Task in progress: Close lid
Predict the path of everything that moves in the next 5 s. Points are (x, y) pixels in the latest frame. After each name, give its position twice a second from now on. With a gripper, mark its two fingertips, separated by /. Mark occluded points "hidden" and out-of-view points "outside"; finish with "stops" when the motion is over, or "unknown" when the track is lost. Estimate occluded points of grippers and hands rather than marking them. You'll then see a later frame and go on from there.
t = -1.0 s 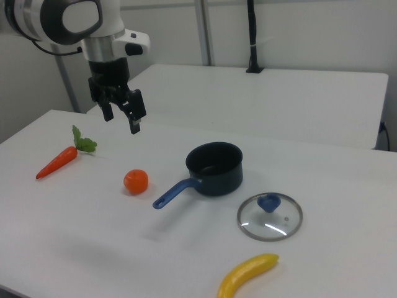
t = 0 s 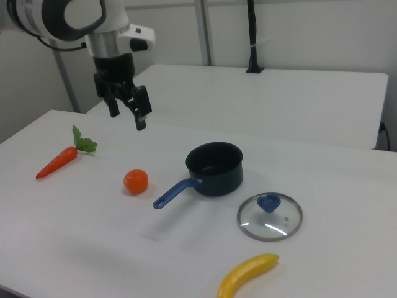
glass lid with blue knob: (270, 216) (270, 216) (270, 216) (270, 216) (270, 216) (270, 216) (270, 216) (270, 216) (270, 217) (271, 217) (273, 203)
gripper: (142, 128)/(117, 116) (172, 129)/(150, 115) (256, 167)/(235, 146) (289, 210)/(269, 187) (288, 212)/(269, 190) (289, 215)/(271, 193) (284, 216)/(266, 195) (279, 213)/(263, 192) (278, 216)/(264, 197) (277, 214)/(267, 200) (281, 203)/(271, 189)

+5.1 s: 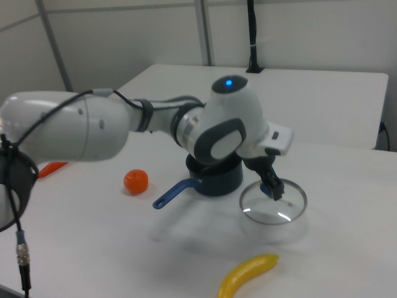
glass lid with blue knob: (273, 201) (250, 180) (226, 159) (211, 149) (207, 155) (209, 154) (212, 153) (213, 155) stops
gripper: (279, 199)/(269, 185) (268, 171)/(259, 156) (230, 144)/(220, 133) (213, 145)/(204, 136) (212, 151)/(203, 142) (215, 152)/(206, 143) (216, 148)/(207, 138) (217, 153)/(209, 143) (220, 156)/(207, 141) (201, 128)/(188, 113) (145, 123)/(127, 111)

